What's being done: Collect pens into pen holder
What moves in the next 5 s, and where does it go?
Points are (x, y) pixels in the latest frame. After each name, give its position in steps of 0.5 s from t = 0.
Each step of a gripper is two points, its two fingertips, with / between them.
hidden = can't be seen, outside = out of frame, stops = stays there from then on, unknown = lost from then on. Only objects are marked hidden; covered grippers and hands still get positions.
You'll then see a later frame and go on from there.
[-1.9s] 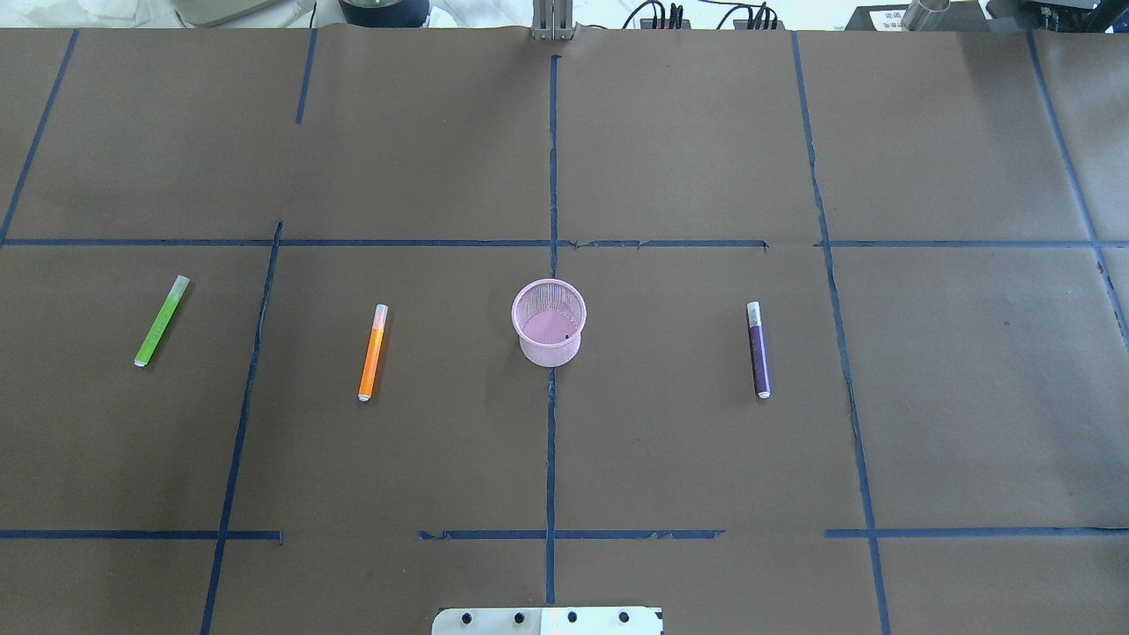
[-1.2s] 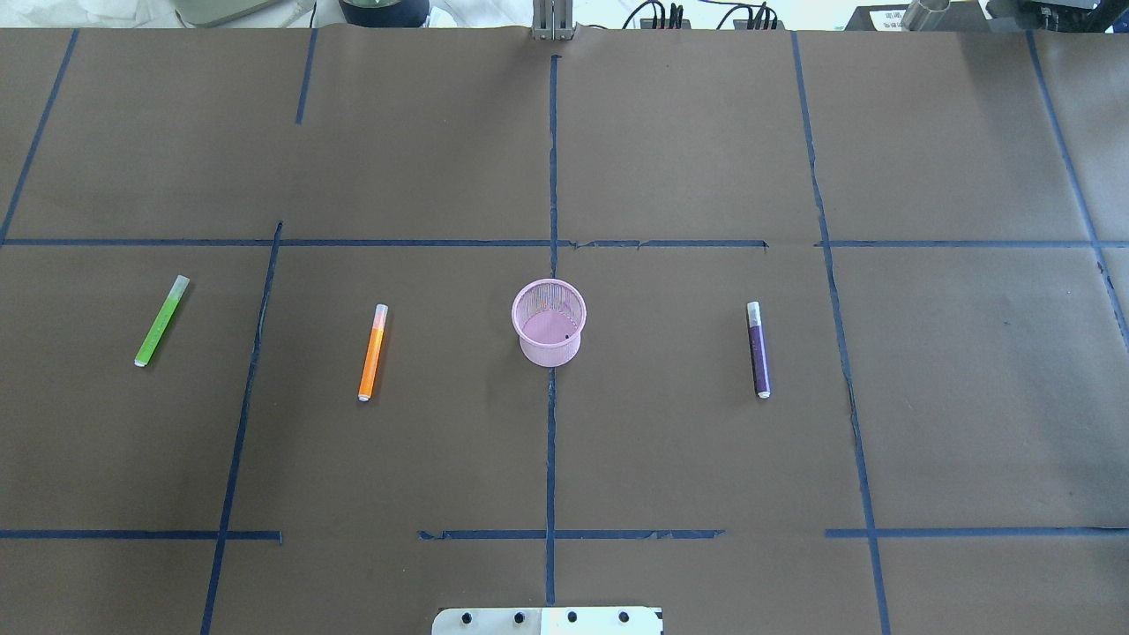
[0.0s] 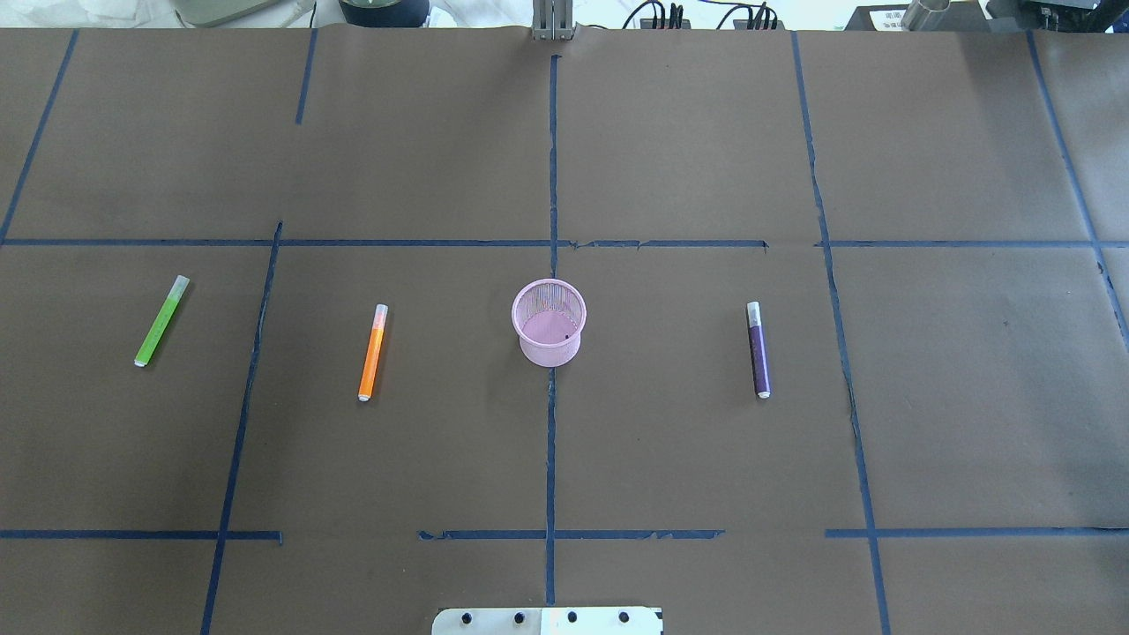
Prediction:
green pen: (162, 321) (162, 321) (162, 321) (162, 321) (162, 321) (162, 321) (162, 321) (188, 301) (272, 270) (441, 264) (496, 278)
robot's left gripper: outside outside (20, 292)/(76, 313) (101, 302)/(155, 320) (130, 306)/(181, 324) (138, 301)/(184, 319) (159, 309)/(173, 314) (189, 289)/(199, 293) (306, 251)/(316, 256) (445, 247)/(457, 252) (526, 265)/(540, 270)

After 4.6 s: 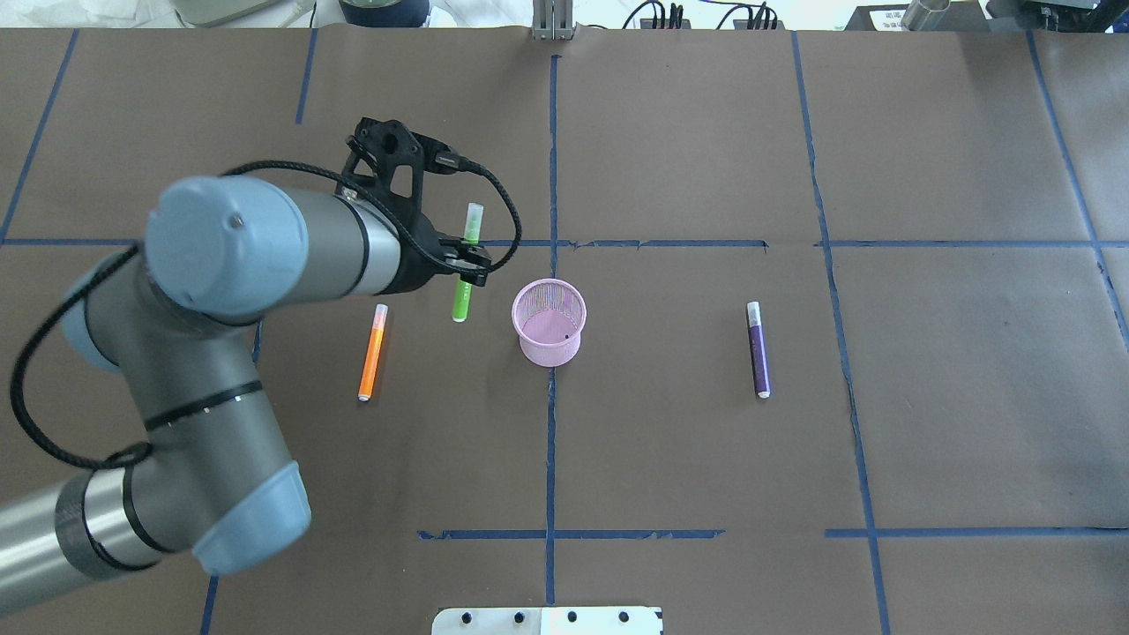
green pen: (468, 263) (501, 281) (535, 299) (559, 312) stops
robot's left gripper: (463, 250)/(475, 255) (531, 265)/(544, 269) (541, 265)/(554, 269) (525, 261)/(579, 275) (517, 253)/(590, 271) (439, 241)/(505, 257) (394, 233)/(458, 248) stops

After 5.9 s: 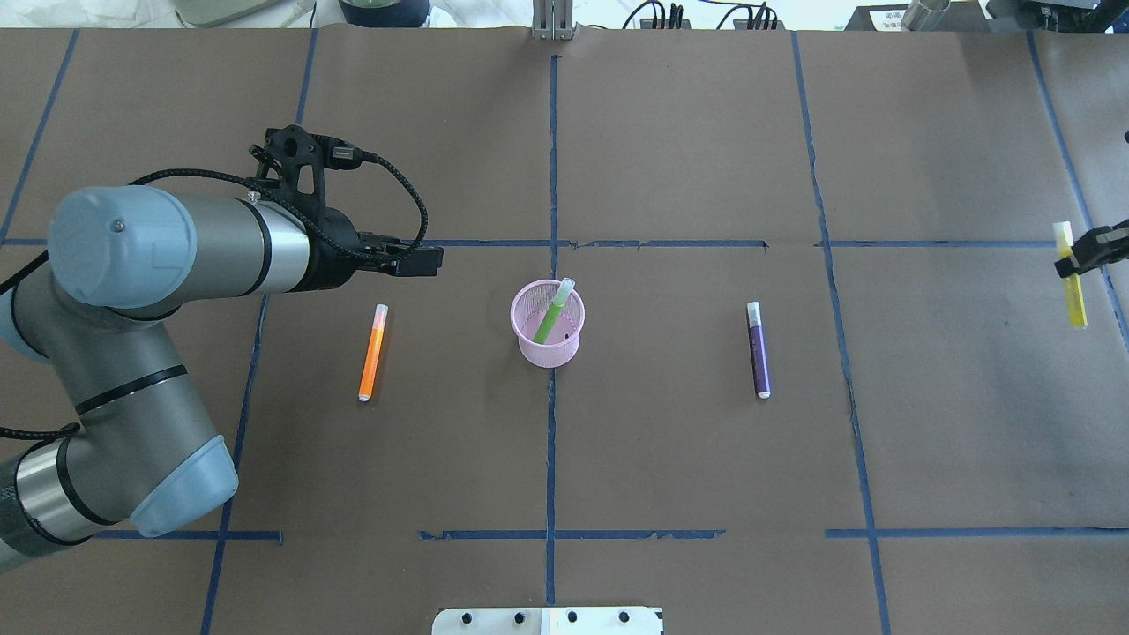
yellow pen: (1071, 275) (906, 253) (743, 252) (620, 266) (567, 256) (562, 278) (533, 319) stops
robot's left gripper: (374, 242)/(438, 256) (372, 242)/(436, 256) (370, 242)/(434, 256) (366, 241)/(430, 255) (363, 238)/(427, 252) (362, 235)/(425, 250) (357, 242)/(420, 257) (334, 286)/(396, 300) (320, 309)/(384, 325) (327, 330)/(388, 343) (332, 324)/(388, 334)
robot's right gripper: (1060, 273)/(1070, 271) (892, 229)/(904, 229) (734, 247)/(747, 247) (610, 268)/(623, 269) (554, 245)/(568, 248) (557, 269)/(570, 271) (538, 283)/(594, 289) (581, 277)/(654, 286) (676, 270)/(745, 282) (726, 264)/(794, 276) (730, 269)/(799, 280)

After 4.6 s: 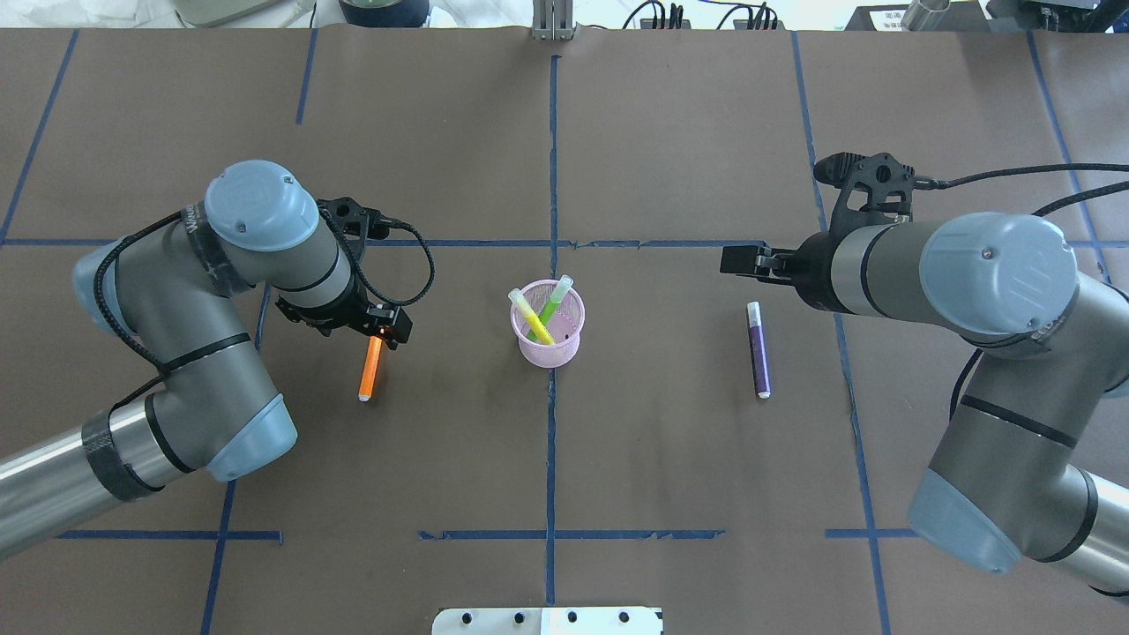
orange pen: (372, 353) (372, 353) (372, 353) (372, 353) (372, 353) (376, 350) (392, 340) (435, 305) (497, 262) (543, 263) (558, 282)
robot's left gripper: (329, 330)/(390, 343) (331, 324)/(385, 333) (337, 323)/(385, 331) (355, 324)/(390, 329) (361, 327)/(385, 331) (363, 330)/(381, 333) (374, 326)/(385, 328) (430, 275)/(443, 278) (494, 237)/(507, 240) (542, 237)/(556, 240) (555, 255)/(568, 258)
robot's right gripper: (728, 265)/(796, 276) (730, 269)/(798, 280) (732, 270)/(799, 281) (732, 268)/(800, 279) (732, 268)/(800, 279) (732, 268)/(800, 279) (732, 266)/(800, 278) (737, 262)/(805, 273) (747, 260)/(815, 272) (752, 261)/(820, 273) (759, 264)/(827, 276)

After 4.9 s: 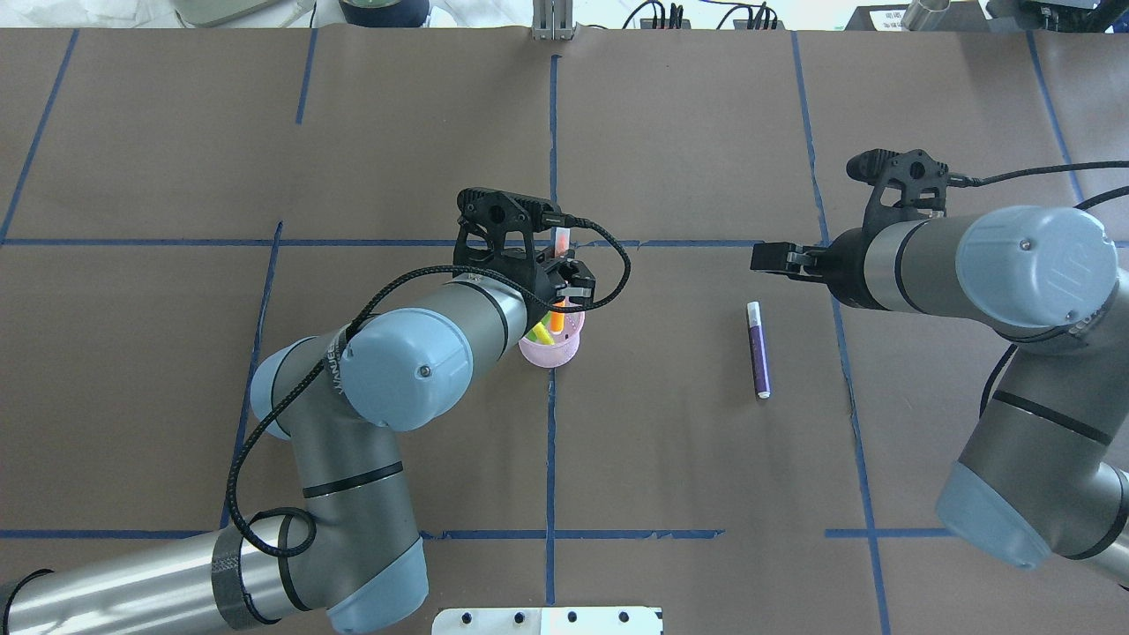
orange pen: (559, 279) (550, 296) (540, 313) stops
robot's left gripper: (555, 254)/(568, 257) (553, 257)/(572, 261) (531, 244)/(596, 258) (455, 222)/(522, 238) (342, 234)/(404, 250) (263, 244)/(325, 261) (188, 247)/(250, 267) (145, 254)/(206, 279) stops
robot's right gripper: (758, 263)/(826, 275) (759, 265)/(827, 278) (765, 268)/(833, 280) (816, 281)/(884, 287) (862, 300)/(927, 308) (798, 315)/(864, 325) (740, 340)/(807, 342) (722, 335)/(786, 335) (724, 336)/(781, 336) (729, 339)/(780, 339) (738, 343)/(768, 344)

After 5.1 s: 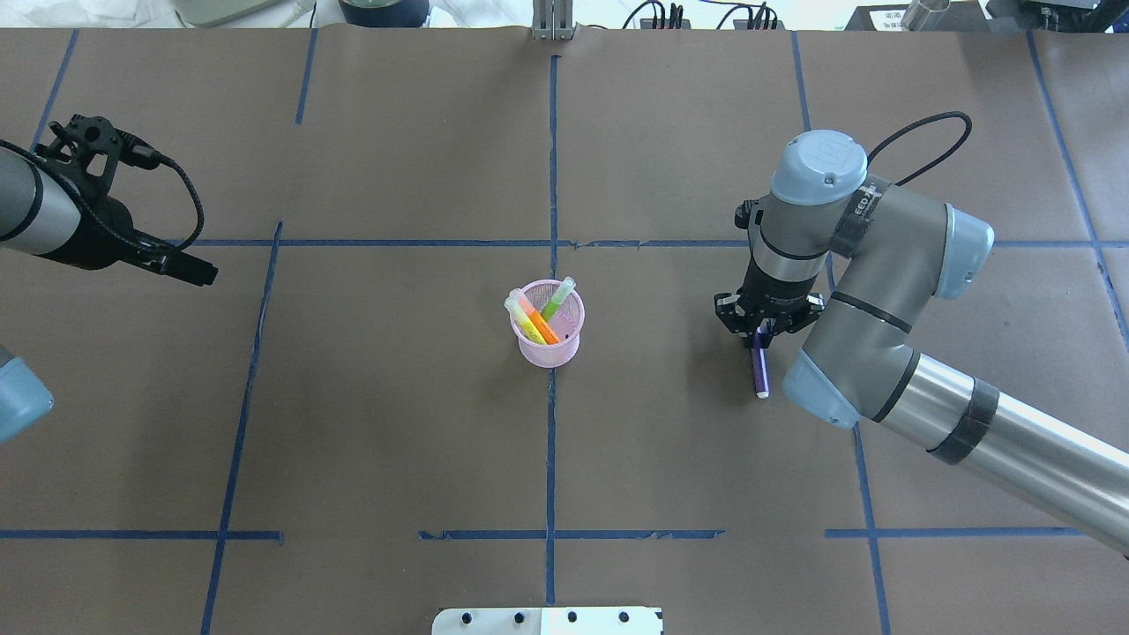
purple pen: (759, 349) (743, 335) (703, 301) (627, 270) (589, 264) (568, 265) (564, 282) (564, 298) stops
robot's left gripper: (149, 250)/(210, 275) (149, 249)/(211, 274) (150, 247)/(212, 273) (150, 247)/(212, 273) (151, 248)/(213, 273) (153, 248)/(215, 274) (157, 247)/(218, 273) (160, 246)/(221, 271) (161, 245)/(223, 270) (153, 250)/(214, 275) (99, 257)/(161, 283)
robot's right gripper: (740, 344)/(765, 344) (734, 329)/(746, 330) (686, 284)/(700, 285) (612, 258)/(626, 262) (583, 256)/(597, 260) (558, 249)/(571, 253) (556, 265)/(568, 269) (561, 290)/(574, 292) (547, 300)/(588, 308) (600, 297)/(670, 316) (746, 275)/(816, 283)

